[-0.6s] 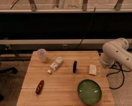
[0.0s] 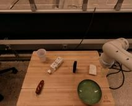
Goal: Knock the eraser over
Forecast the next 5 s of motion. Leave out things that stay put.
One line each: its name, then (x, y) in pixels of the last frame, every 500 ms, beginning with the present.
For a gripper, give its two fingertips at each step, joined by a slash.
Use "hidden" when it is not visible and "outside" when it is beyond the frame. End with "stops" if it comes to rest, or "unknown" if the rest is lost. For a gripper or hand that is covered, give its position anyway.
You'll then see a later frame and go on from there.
robot's right gripper: (102, 76)/(98, 61) (102, 76)/(98, 61) (102, 76)/(98, 61) (100, 75)/(97, 61) (99, 75)/(95, 60) (98, 74)/(95, 60) (97, 74)/(94, 60) (97, 73)/(93, 59) (96, 73)/(92, 59) (95, 72)/(91, 58) (94, 72)/(90, 58)

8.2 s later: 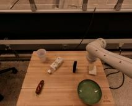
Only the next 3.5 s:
black eraser: (75, 67) (75, 67) (75, 67) (75, 67) (75, 67) (75, 67) (72, 67) (67, 68)
robot's right gripper: (90, 70)/(86, 57) (89, 68)/(85, 59) (88, 68)/(85, 59) (87, 70)/(83, 60) (83, 67)/(82, 63) (80, 66)/(79, 65) (76, 66)/(76, 65) (74, 66)/(74, 65)

